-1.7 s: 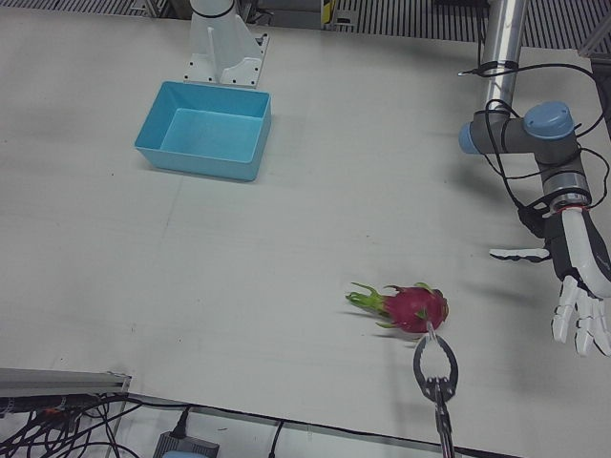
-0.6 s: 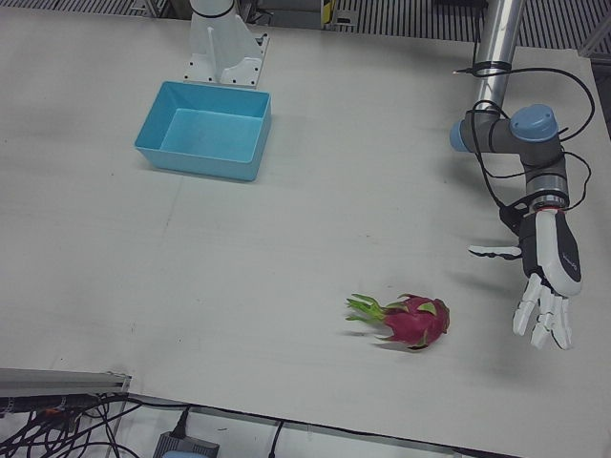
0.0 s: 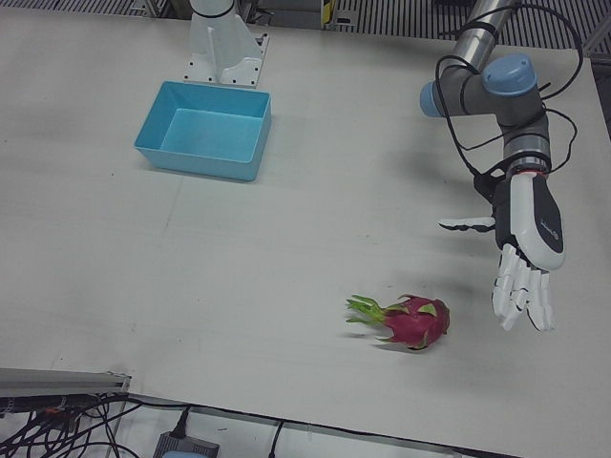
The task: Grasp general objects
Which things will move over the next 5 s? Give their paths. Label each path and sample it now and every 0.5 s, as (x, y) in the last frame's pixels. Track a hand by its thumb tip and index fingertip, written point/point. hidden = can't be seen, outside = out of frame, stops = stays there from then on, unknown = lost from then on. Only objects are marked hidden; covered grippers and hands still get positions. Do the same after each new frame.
five-fingered robot hand: (439, 223)/(498, 315) (415, 232)/(445, 324) (391, 240)/(391, 334) (375, 249)/(354, 344) (378, 260)/(362, 355) (382, 271)/(369, 365) (385, 280)/(378, 371) (391, 283)/(391, 364) (396, 287)/(404, 357) (398, 288)/(403, 369) (398, 289)/(399, 383)

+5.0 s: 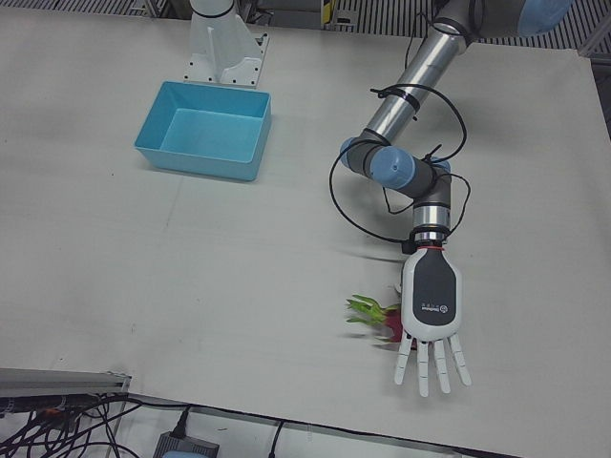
red dragon fruit with green leaves: (410, 321) (412, 324) (413, 326) (413, 325) (400, 319) (377, 305) (342, 273) (306, 242) (261, 198) (221, 147) (192, 101)
five-fingered robot hand: (398, 289)/(398, 383) (399, 291)/(405, 384) (400, 293)/(411, 380) (398, 293)/(411, 359) (385, 286)/(401, 350) (365, 270)/(378, 336) (339, 234)/(333, 303) (312, 198)/(288, 270) (280, 158)/(237, 220) (249, 116)/(194, 163) (225, 78)/(162, 114)

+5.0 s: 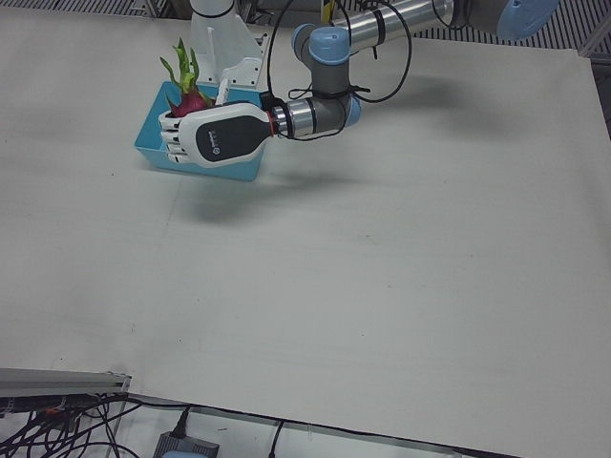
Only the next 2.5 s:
red dragon fruit with green leaves: (192, 102) (188, 87) (184, 73) (181, 67) (180, 69) (181, 72)
five-fingered robot hand: (225, 79)/(162, 115) (221, 66)/(158, 99) (218, 54)/(155, 83) (216, 49)/(150, 75) (217, 51)/(145, 74) (216, 53)/(144, 70)

